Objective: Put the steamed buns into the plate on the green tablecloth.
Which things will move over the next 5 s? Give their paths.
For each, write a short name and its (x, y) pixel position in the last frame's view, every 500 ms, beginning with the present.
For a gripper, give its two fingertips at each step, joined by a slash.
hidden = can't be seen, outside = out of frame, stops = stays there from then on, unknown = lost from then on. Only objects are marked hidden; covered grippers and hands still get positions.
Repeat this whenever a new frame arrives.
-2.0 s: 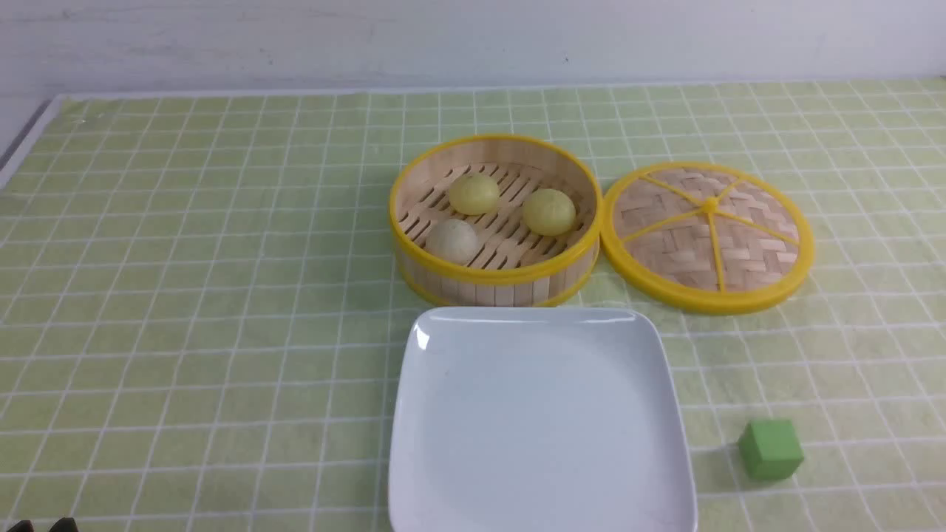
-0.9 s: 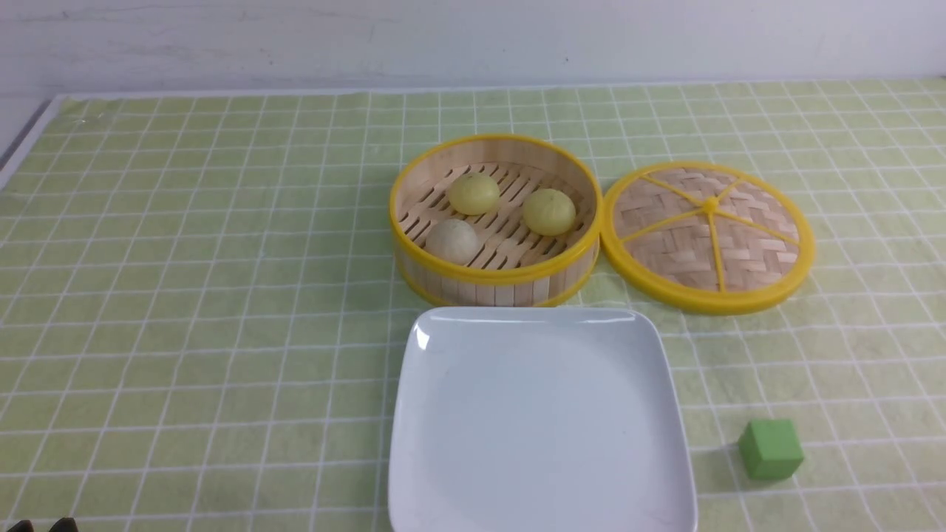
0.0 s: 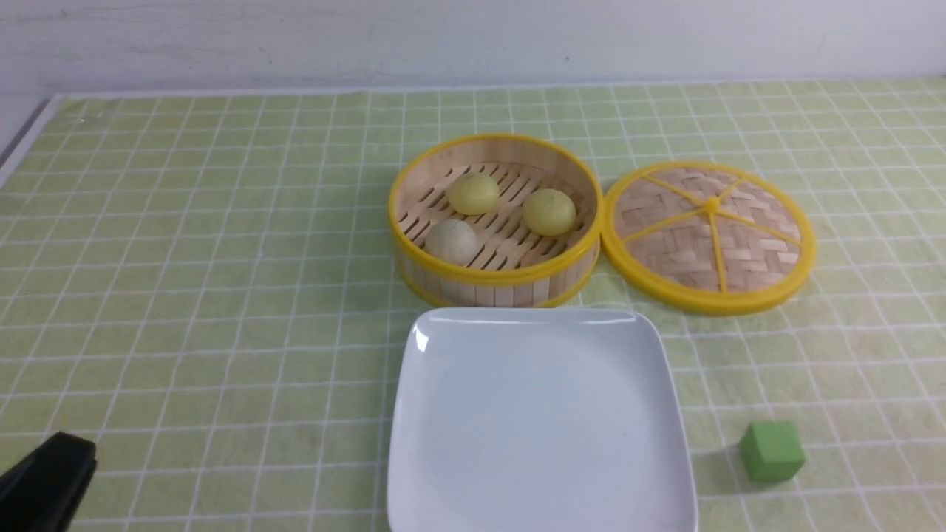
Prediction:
yellow steamed bun: (548, 211) (548, 211) (548, 211) (550, 195) (564, 175) (599, 358) (599, 390) stops
white steamed bun: (451, 242) (451, 242) (451, 242) (451, 242) (451, 242) (451, 242) (451, 242) (451, 242) (451, 242) (450, 238) (455, 276)
robot's left gripper: (74, 460)/(72, 446) outside (148, 529)/(169, 521) (137, 530)/(184, 512) outside/(184, 526) outside/(183, 526) outside/(178, 524) (245, 350)/(246, 350) (420, 215)/(450, 212) (438, 235)/(466, 237) (437, 125)/(441, 125)
robot's right gripper: outside (914, 385)/(916, 385) (595, 240)/(614, 235) (534, 208)/(561, 198) (578, 47)/(581, 46) (586, 363)/(596, 358) (645, 291)/(665, 278) outside outside stops

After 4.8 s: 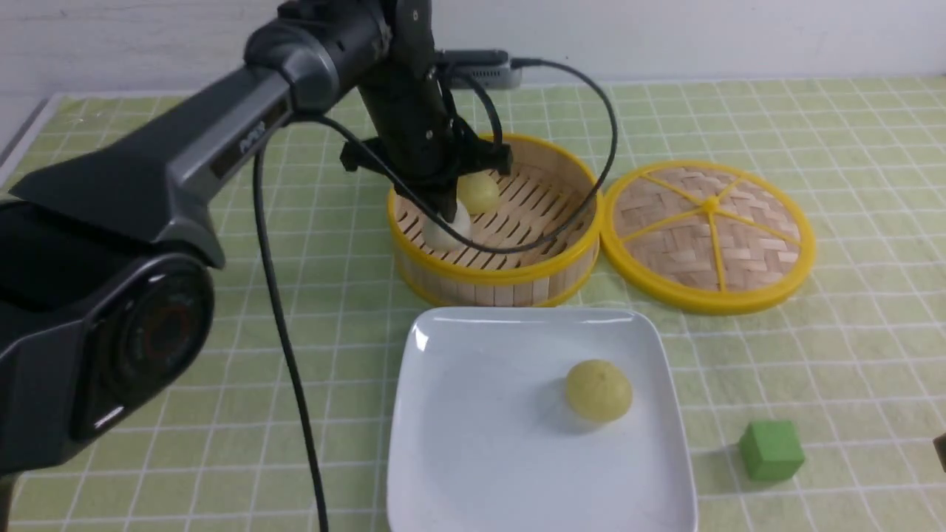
white steamed bun: (446, 225) (469, 353) (473, 395) (473, 395) (473, 395) (473, 395) (473, 395) hidden hidden hidden hidden
yellow steamed bun: (473, 194) hidden hidden hidden (473, 194) (441, 88) (453, 394) (478, 476) (477, 499) stops
robot's left gripper: (445, 211)/(448, 211) (466, 325)/(471, 326) (440, 308)/(495, 317) (449, 178)/(490, 166) (455, 189)/(486, 183) (439, 101)/(441, 101) (442, 351)/(445, 352) (473, 457)/(495, 462) (459, 423)/(528, 439) (473, 424)/(503, 431) (477, 417)/(477, 417)
robot's right gripper: outside (945, 453)/outside (943, 453)/outside (939, 448)/outside (931, 434)/outside (933, 439)/outside (933, 444)/outside outside outside outside outside

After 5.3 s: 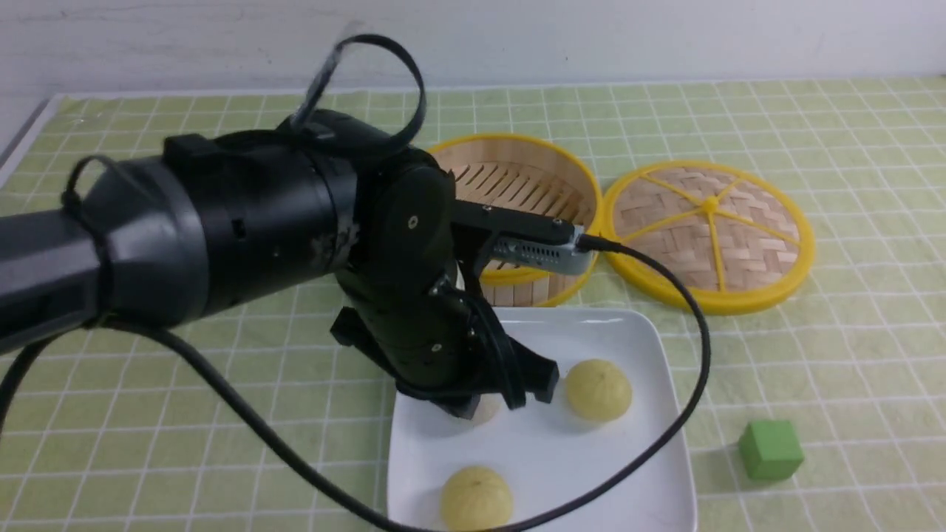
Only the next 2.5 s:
robot's left gripper: (468, 403)/(468, 403) (315, 327)/(315, 328) (278, 406)/(278, 406) (240, 430)/(241, 431) (47, 504)/(51, 504) outside

